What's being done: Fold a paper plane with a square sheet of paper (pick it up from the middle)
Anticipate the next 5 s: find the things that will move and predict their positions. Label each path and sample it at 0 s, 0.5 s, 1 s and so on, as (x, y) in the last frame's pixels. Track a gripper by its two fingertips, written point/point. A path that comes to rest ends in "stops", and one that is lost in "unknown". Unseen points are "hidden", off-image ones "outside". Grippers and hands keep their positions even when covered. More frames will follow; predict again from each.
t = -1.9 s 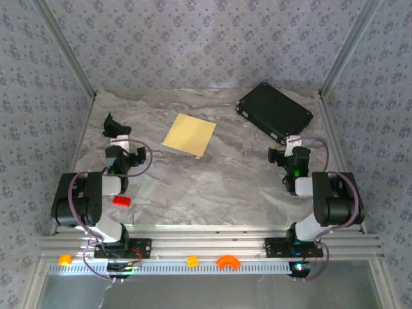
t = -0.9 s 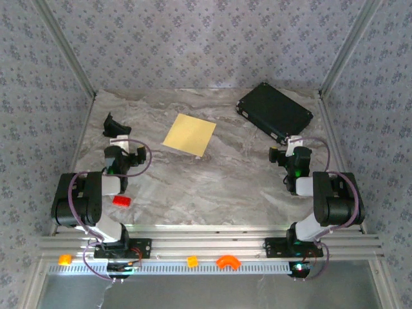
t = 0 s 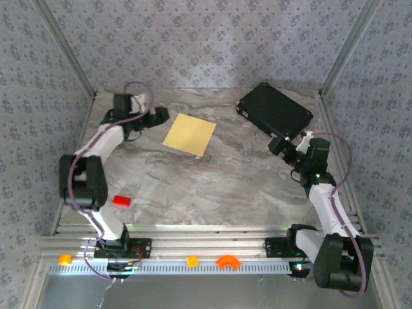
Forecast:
yellow square paper sheet: (189, 135) (189, 135) (191, 151) (194, 168) (194, 174) stops
robot's left gripper: (152, 121)/(168, 115) (178, 134)/(194, 128) (178, 142)/(195, 135) (183, 178)/(202, 170) (180, 163)/(201, 164) (183, 167)/(204, 171) (181, 173)/(202, 176) (183, 174)/(204, 175) stops
robot's right gripper: (271, 141)/(286, 151) (260, 150)/(273, 161) (259, 153)/(271, 165) (258, 155)/(269, 168) (246, 158)/(258, 170) (249, 161)/(263, 172) (261, 163)/(274, 177) (261, 161)/(274, 175) (257, 161)/(270, 174) (253, 160)/(266, 173) (253, 161)/(265, 173)

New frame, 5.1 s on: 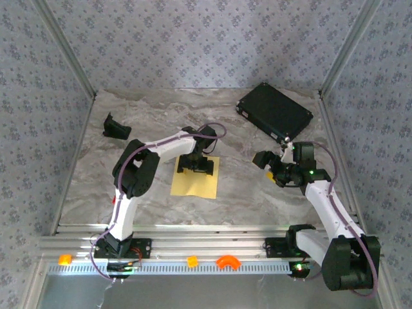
yellow square paper sheet: (195, 176) (197, 177) (218, 170) (225, 172) (219, 176) (214, 178) stops
robot's left gripper: (185, 174)/(205, 175) (192, 175)/(202, 175) (217, 164)/(224, 162) (220, 170)/(227, 167) (211, 176)/(220, 173) (201, 176)/(214, 174) (198, 176)/(210, 176) stops
robot's right gripper: (253, 161)/(266, 174) (256, 162)/(270, 176) (264, 163)/(276, 179) (258, 159)/(269, 172) (247, 162)/(259, 171) (244, 165)/(254, 173) (238, 169)/(247, 176) (236, 174)/(241, 178) (235, 175)/(240, 179) (234, 176)/(238, 179) (232, 177)/(235, 179)

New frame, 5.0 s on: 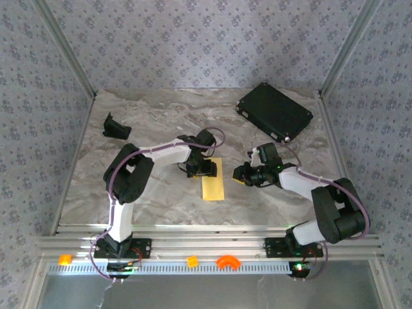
robot's right gripper: (232, 177)/(234, 179) (224, 175)/(224, 175) (220, 174)/(220, 174) (217, 174)/(217, 174) (217, 177)/(218, 177) (218, 177)/(218, 177) (218, 177)/(218, 177) (235, 157)/(236, 158) (240, 167)/(242, 168) (236, 172)/(238, 173) (234, 173)/(235, 174)

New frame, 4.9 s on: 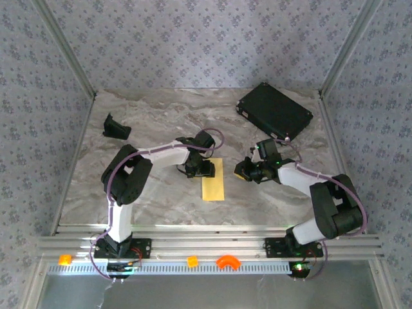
yellow square paper sheet: (212, 179) (213, 179) (213, 179) (215, 180) (220, 181) (224, 183) stops
robot's left gripper: (197, 179)/(209, 179) (197, 179)/(209, 179) (197, 179)/(209, 179) (197, 179)/(209, 179) (198, 177)/(210, 177) (213, 168)/(214, 168) (225, 175)/(225, 175) (219, 183)/(219, 182) (218, 180)/(218, 180) (218, 176)/(218, 176) (215, 171)/(215, 171)
robot's right gripper: (234, 172)/(235, 173) (228, 174)/(228, 175) (220, 175)/(220, 175) (216, 176)/(216, 176) (218, 179)/(218, 179) (230, 182)/(230, 183) stops

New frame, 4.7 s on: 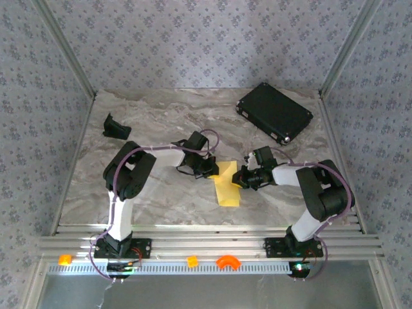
robot's left gripper: (217, 175)/(217, 175) (219, 170)/(220, 170) (219, 171)/(219, 171) (217, 165)/(217, 165) (214, 161)/(214, 161) (220, 158)/(220, 158) (218, 161)/(219, 161) (221, 159)/(221, 158) (222, 186)/(222, 186) (216, 189)/(216, 189) (224, 193)/(224, 193)

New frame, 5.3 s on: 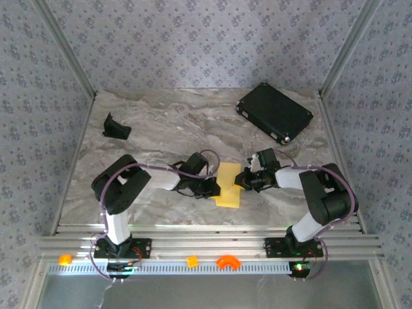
robot's left gripper: (220, 196)/(220, 196) (217, 196)/(218, 196) (221, 201)/(221, 201) (215, 207)/(215, 207) (223, 186)/(223, 186) (220, 190)/(220, 190) (220, 195)/(220, 195) (221, 198)/(222, 198) (213, 207)/(214, 207) (215, 170)/(216, 170) (224, 167)/(226, 166)
robot's right gripper: (234, 184)/(234, 184) (234, 184)/(234, 184) (234, 184)/(234, 184) (234, 184)/(234, 184) (234, 184)/(235, 184) (234, 184)/(235, 185) (235, 184)/(235, 185) (234, 185)/(235, 185) (234, 185)/(234, 185) (234, 175)/(238, 178) (239, 198)/(245, 203)

